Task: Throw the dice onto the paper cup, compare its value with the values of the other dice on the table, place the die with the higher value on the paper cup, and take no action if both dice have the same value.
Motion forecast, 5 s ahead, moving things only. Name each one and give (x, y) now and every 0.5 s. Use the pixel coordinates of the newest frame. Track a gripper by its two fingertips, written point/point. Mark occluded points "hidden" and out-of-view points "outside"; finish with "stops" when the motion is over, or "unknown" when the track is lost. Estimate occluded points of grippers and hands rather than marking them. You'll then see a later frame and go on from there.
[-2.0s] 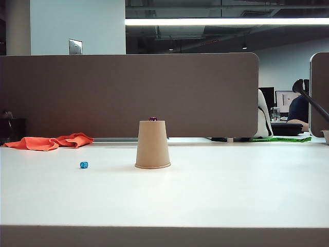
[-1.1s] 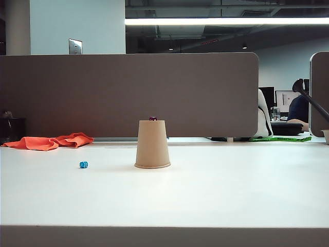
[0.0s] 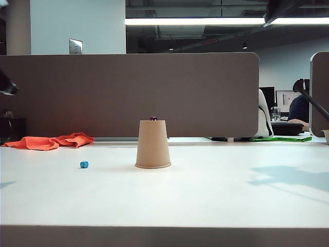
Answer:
robot's left gripper: (14, 89)/(14, 89) (25, 98)/(25, 98) (25, 99)/(25, 99) (26, 101)/(26, 101) stops
robot's right gripper: (264, 24)/(264, 24) (182, 55)/(182, 55) (165, 80)/(165, 80) (164, 80)/(164, 80) (150, 88)/(150, 88) (146, 104)/(156, 104) (146, 100)/(154, 100) (144, 112)/(154, 112) (144, 122)/(157, 121) (145, 122)/(157, 121) (148, 123)/(155, 122)

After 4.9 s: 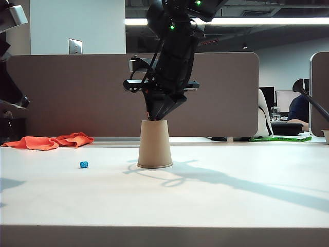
robot's right gripper: (149, 123)/(154, 122) (148, 123)/(155, 122) (148, 123)/(155, 122) (150, 104)/(157, 104) (150, 103)/(161, 102) (144, 106)/(156, 106) (144, 118)/(156, 117) (144, 122)/(156, 121) (144, 123)/(156, 122) (148, 123)/(154, 123) (149, 123)/(153, 123)

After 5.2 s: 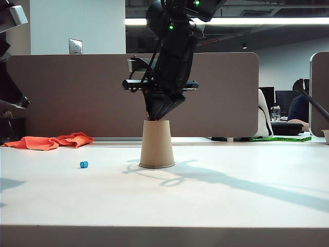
purple die: (155, 120) (164, 113) (184, 112) (208, 121) (207, 123) (216, 142) (223, 152) stops
robot's right gripper: (149, 123)/(153, 122) (149, 115)/(153, 115) (182, 115)/(186, 114) (203, 124)/(207, 123) (198, 122)/(206, 121) (199, 122)/(206, 121) (221, 121)/(221, 121) (238, 124)/(238, 124) (237, 124)/(237, 124) (237, 124)/(237, 124) (240, 98)/(240, 98)

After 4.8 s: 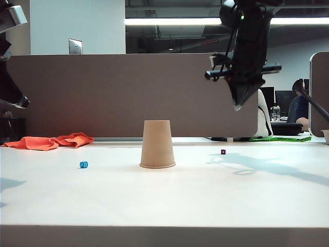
robot's left gripper: (25, 103)/(25, 103) (30, 86)/(30, 86) (29, 81)/(29, 81) (9, 36)/(9, 36) outside outside outside outside outside outside outside
robot's right gripper: (237, 110)/(237, 110) (256, 86)/(256, 86) (307, 83)/(307, 83) outside outside outside outside outside outside outside outside

